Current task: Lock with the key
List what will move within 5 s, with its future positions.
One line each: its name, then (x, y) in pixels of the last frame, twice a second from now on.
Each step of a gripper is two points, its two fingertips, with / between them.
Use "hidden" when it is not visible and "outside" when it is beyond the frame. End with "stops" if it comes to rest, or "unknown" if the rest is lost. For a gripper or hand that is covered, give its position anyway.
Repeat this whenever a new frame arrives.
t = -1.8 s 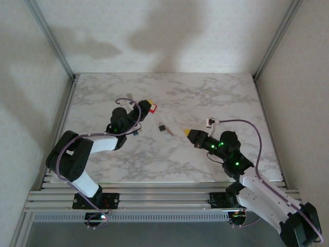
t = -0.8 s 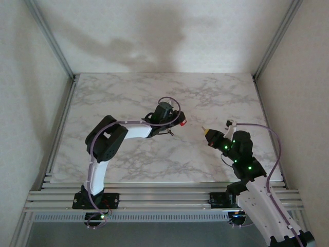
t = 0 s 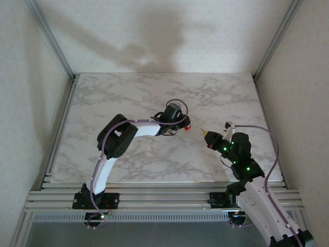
small metal key: (203, 131) (203, 131) (203, 131) (203, 131) (204, 132) (205, 132) (206, 133) (204, 130) (202, 125) (197, 122) (194, 122)
robot's left gripper: (187, 123)/(189, 122) (187, 122)/(190, 121) (185, 123)/(190, 121) (184, 122)/(189, 120) (178, 113)/(186, 111) (150, 98)/(166, 94) (124, 117)/(141, 113) (123, 121)/(140, 117) stops
robot's right gripper: (205, 133)/(205, 133) (205, 133)/(205, 133) (205, 134)/(205, 134) (205, 134)/(205, 134) (205, 134)/(205, 134) (205, 134)/(205, 134) (207, 134)/(207, 134) (208, 134)/(208, 134) (203, 127)/(203, 127) (197, 124)/(197, 124) (194, 123)/(194, 123)

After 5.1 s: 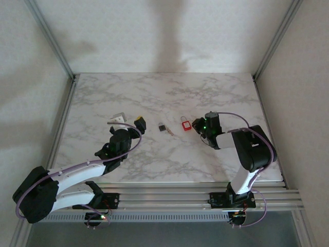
robot's left gripper: (122, 121)/(139, 117) (122, 121)/(139, 117) (122, 121)/(139, 117) (122, 121)/(139, 117) (122, 121)/(139, 117) (119, 122)/(136, 117) (107, 122)/(123, 113) (100, 121)/(117, 112) (91, 124)/(107, 113) (84, 124)/(99, 113) (84, 124)/(102, 116)
robot's right gripper: (194, 123)/(194, 123) (193, 123)/(193, 123) (193, 123)/(194, 124) (193, 122)/(197, 126) (194, 115)/(205, 124) (199, 113)/(215, 119) (214, 120)/(234, 125) (222, 123)/(240, 127) (219, 121)/(237, 124) (219, 118)/(237, 121) (217, 118)/(235, 120)

